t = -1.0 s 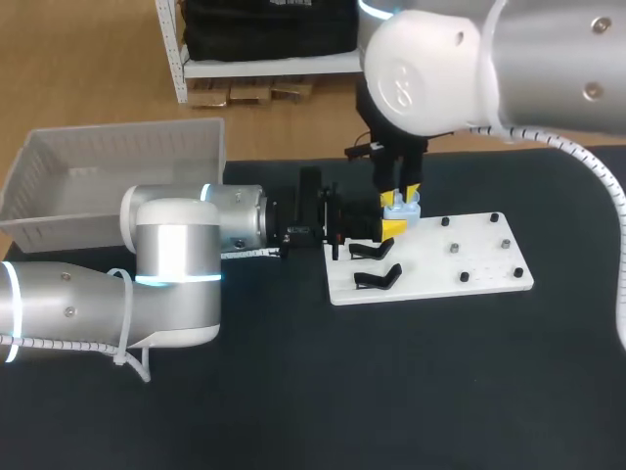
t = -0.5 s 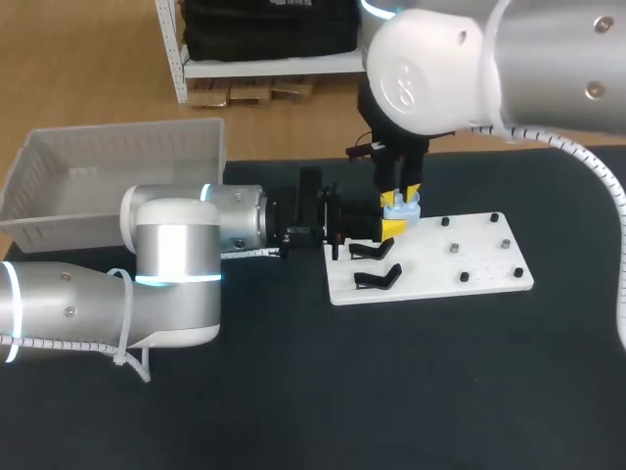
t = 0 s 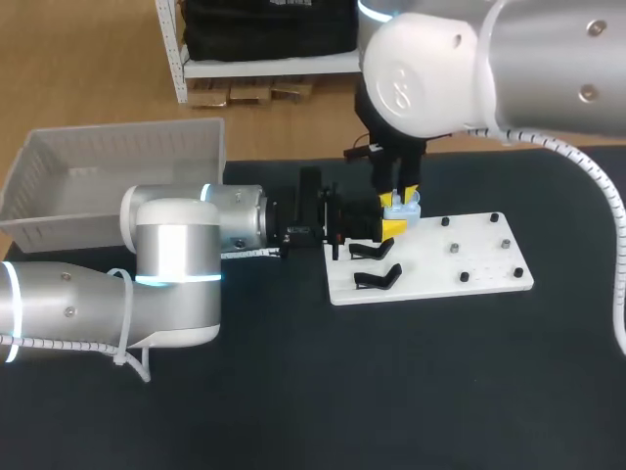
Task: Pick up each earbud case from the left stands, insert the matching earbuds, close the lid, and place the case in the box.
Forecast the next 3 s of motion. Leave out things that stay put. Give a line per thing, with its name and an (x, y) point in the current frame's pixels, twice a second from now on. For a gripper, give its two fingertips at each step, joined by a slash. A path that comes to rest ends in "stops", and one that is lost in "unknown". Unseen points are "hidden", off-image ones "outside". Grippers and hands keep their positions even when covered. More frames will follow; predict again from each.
light blue earbud case: (402, 209) (402, 209) (402, 209) (402, 209) (402, 210) (399, 212) (349, 190)
robot's left gripper: (404, 212)/(405, 223) (404, 212)/(405, 224) (404, 212)/(405, 223) (404, 212)/(405, 223) (404, 212)/(405, 224) (404, 212)/(405, 224) (355, 199)/(356, 210)
robot's right gripper: (392, 206)/(402, 203) (390, 209)/(404, 205) (387, 173)/(442, 172) (403, 180)/(460, 183) (406, 193)/(464, 195) (410, 170)/(469, 173) (433, 162)/(493, 171)

